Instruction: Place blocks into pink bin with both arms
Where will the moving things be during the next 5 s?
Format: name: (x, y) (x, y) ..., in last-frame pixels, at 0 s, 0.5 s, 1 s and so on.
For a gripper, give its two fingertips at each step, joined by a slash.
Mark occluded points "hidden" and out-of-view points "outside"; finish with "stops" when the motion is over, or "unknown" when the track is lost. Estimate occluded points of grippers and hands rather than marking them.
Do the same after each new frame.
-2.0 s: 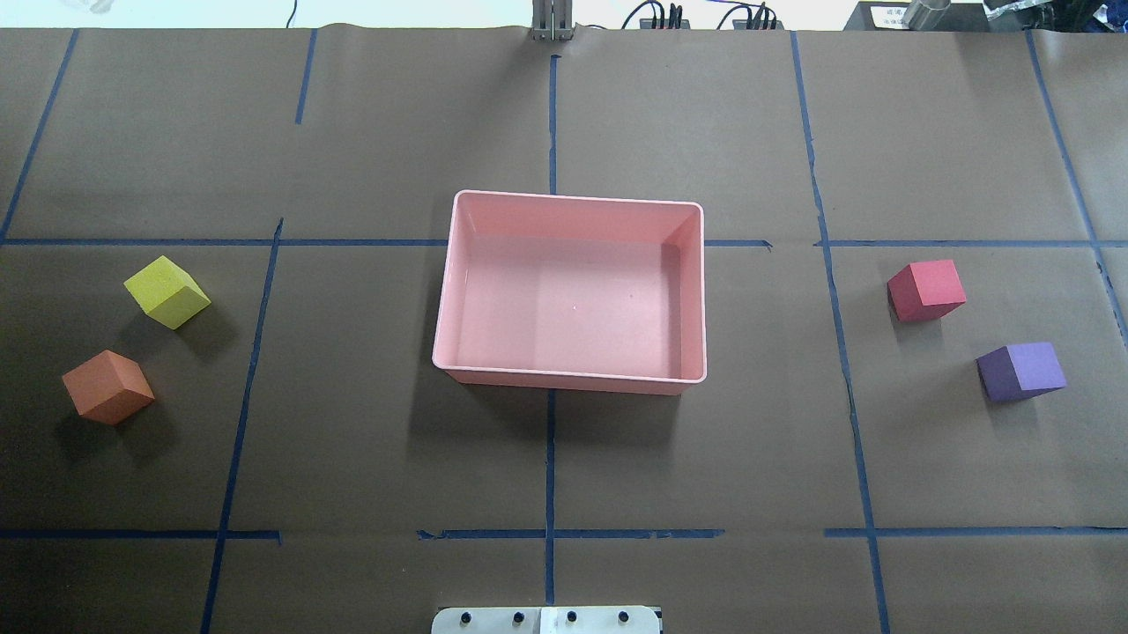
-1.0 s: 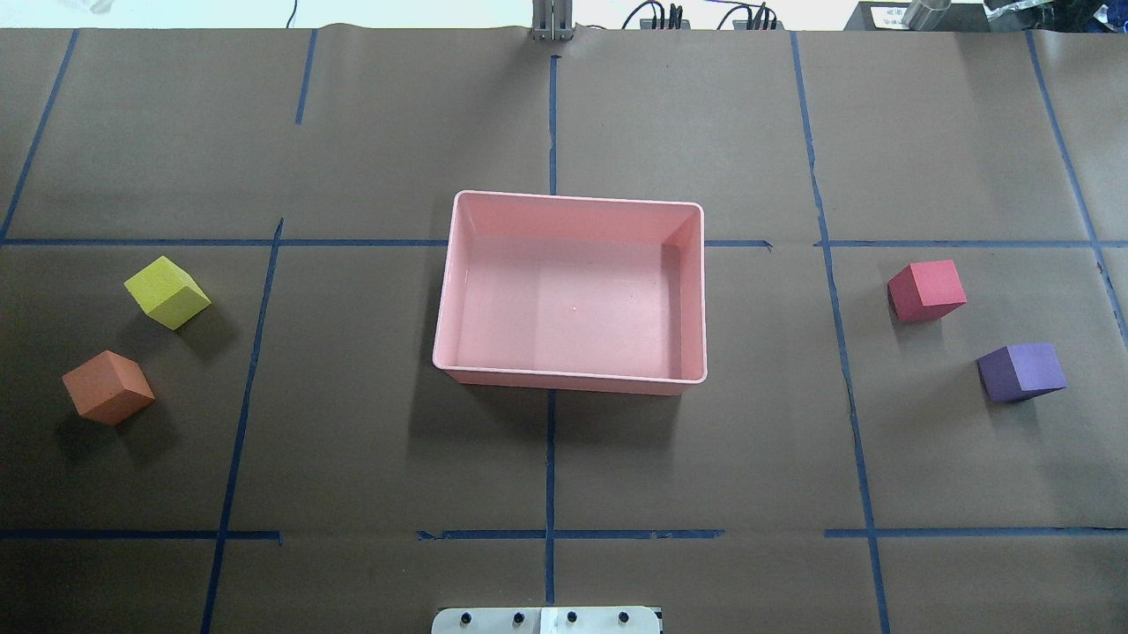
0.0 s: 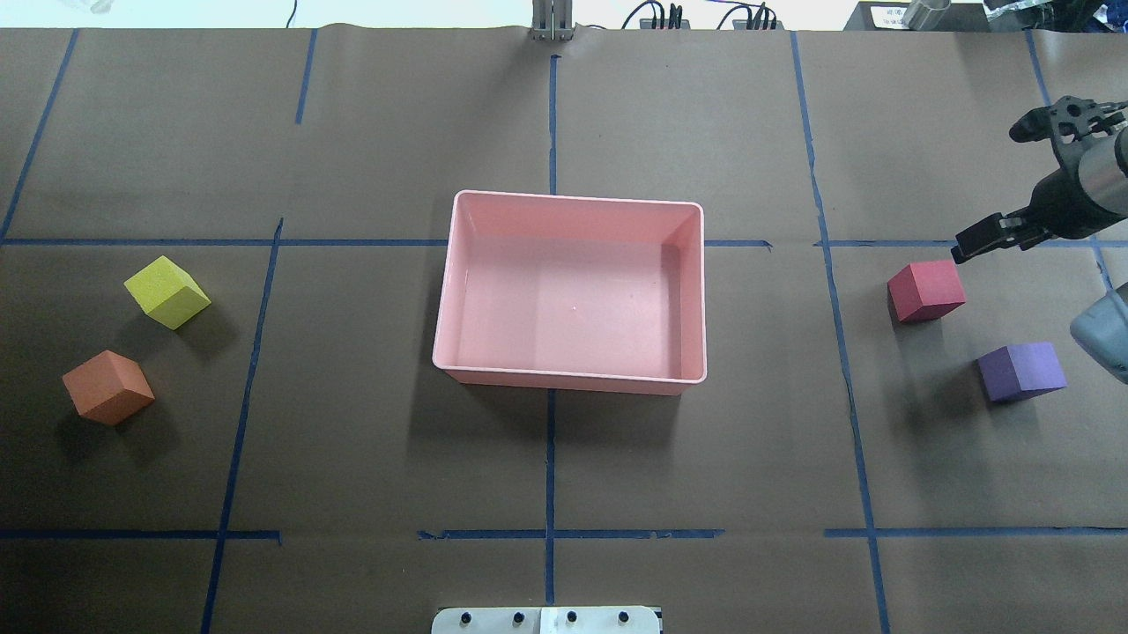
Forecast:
red block: (927, 291) (927, 291) (928, 291) (931, 293) (903, 280) (821, 228) (702, 205) (607, 240) (608, 262) (628, 271) (628, 271)
robot's left gripper: outside outside outside outside outside outside outside outside outside outside (49, 223)/(84, 268)
robot's right gripper: (958, 257)/(1019, 245) (926, 283)/(984, 269) (909, 304)/(966, 287) (895, 307)/(950, 290) (883, 294)/(923, 282) (795, 229)/(835, 228) (669, 192)/(714, 204) (569, 233)/(619, 249) (571, 235)/(644, 251) (696, 174)/(772, 177) (930, 136)/(1002, 120)

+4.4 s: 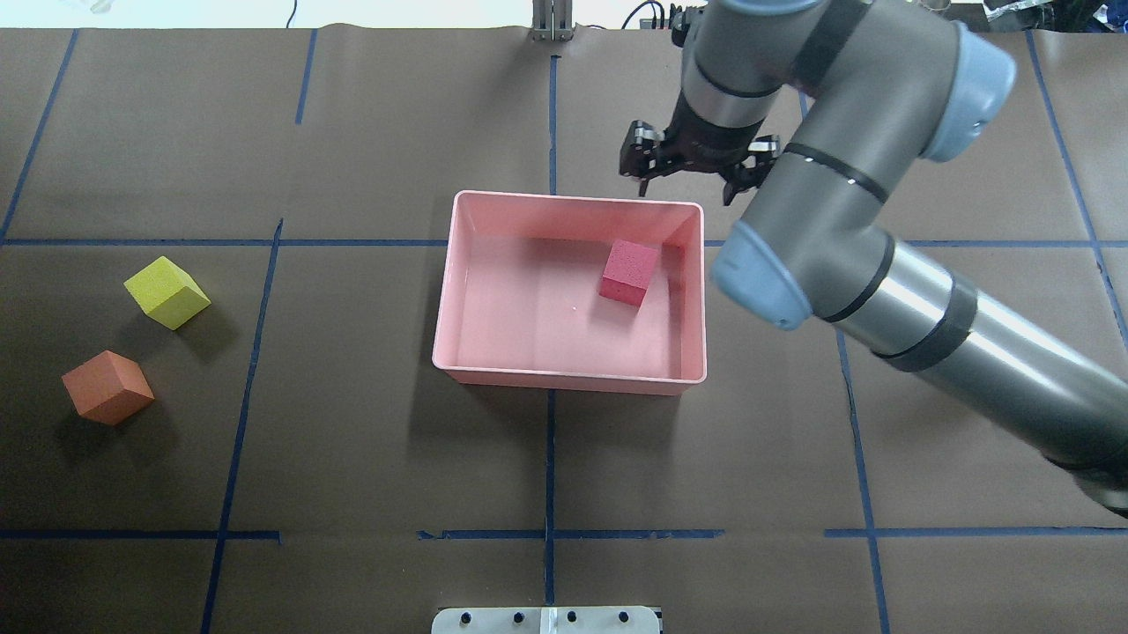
yellow block: (167, 292) (167, 292) (167, 292) (167, 292) (167, 292) (177, 298) (199, 289) (251, 239) (372, 207) (467, 273) (484, 311)
robot's left gripper: outside (20, 215)/(57, 259) (82, 228)/(117, 270) (115, 252)/(150, 291) (130, 268)/(166, 304) (157, 288)/(192, 324) (184, 290)/(206, 313) (227, 242)/(252, 260) (346, 188)/(387, 196) (454, 227)/(513, 232) (437, 238)/(512, 245)
robot's right gripper: (648, 190)/(725, 198) (865, 140)/(938, 129) (1082, 152)/outside outside outside outside outside outside outside outside outside

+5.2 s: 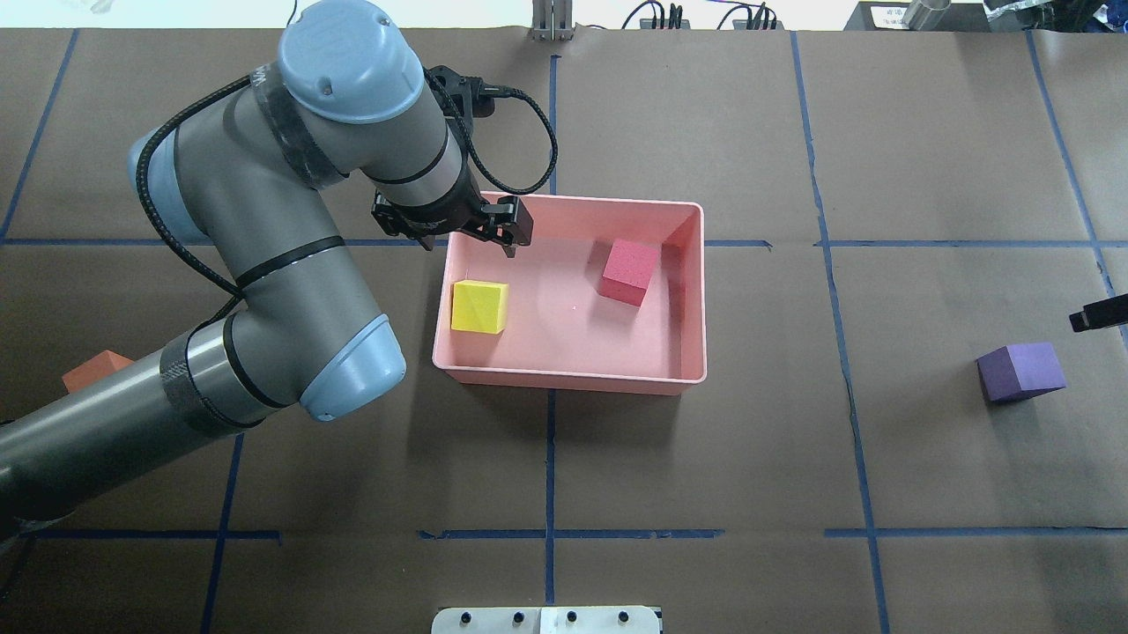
purple block: (1021, 372) (1021, 372) (1021, 372) (1026, 372) (1004, 354) (931, 306) (794, 270) (652, 303) (560, 304) (546, 303) (546, 303)
robot's left gripper: (434, 241)/(509, 247) (430, 243)/(504, 250) (431, 243)/(505, 250) (431, 243)/(506, 250) (429, 244)/(503, 251) (360, 251)/(429, 274) (212, 218)/(266, 259) (83, 230)/(126, 276) (35, 268)/(73, 317) (24, 297)/(59, 347) (71, 329)/(107, 377)
robot's right gripper: (1080, 322)/outside (1020, 355)/(1083, 343) (1011, 375)/(1074, 362) (1001, 381)/(1057, 369) (984, 368)/(1024, 360) (910, 309)/(954, 306) (754, 252)/(804, 260) (623, 268)/(679, 282) (626, 269)/(704, 285) (744, 245)/(826, 248) (837, 243)/(918, 236)

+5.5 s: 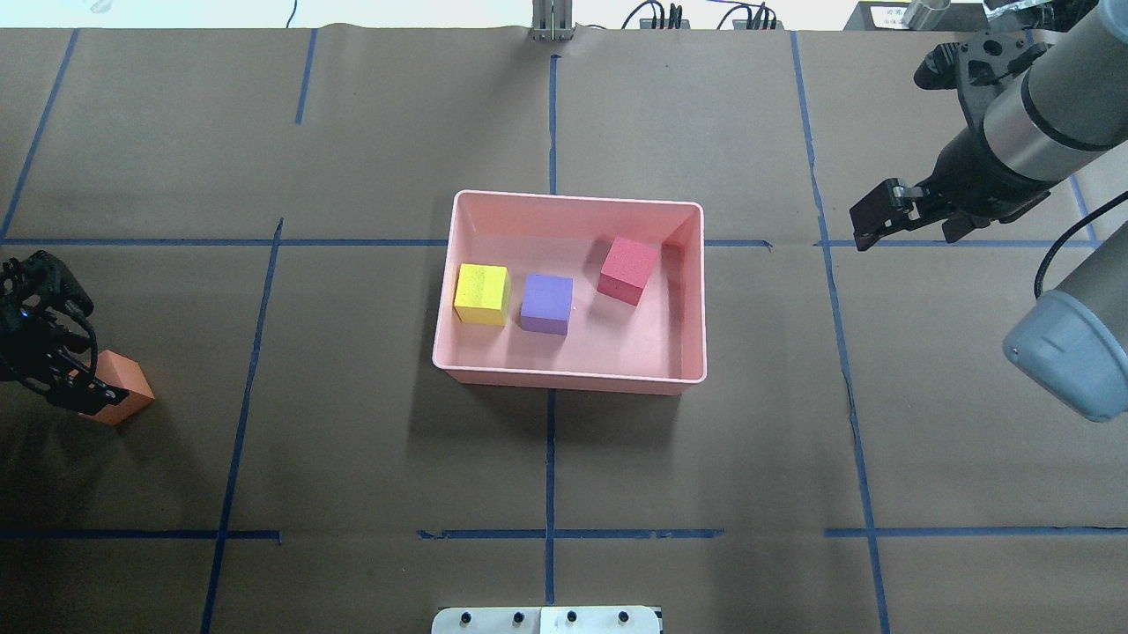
orange block: (107, 387) (109, 386) (123, 384) (252, 336) (383, 288) (517, 267) (612, 302) (598, 313) stops
robot's left gripper: (85, 346)/(118, 393) (98, 363)/(128, 408) (121, 365)/(142, 396) (174, 292)/(199, 322) (311, 214)/(352, 236) (517, 251)/(568, 262) (587, 280)/(659, 291) (495, 250)/(570, 266) (256, 163)/(315, 199) outside/(8, 164) outside
robot's right gripper: (859, 243)/(940, 236) (865, 239)/(946, 232) (954, 194)/(1031, 179) outside outside outside outside outside outside outside outside

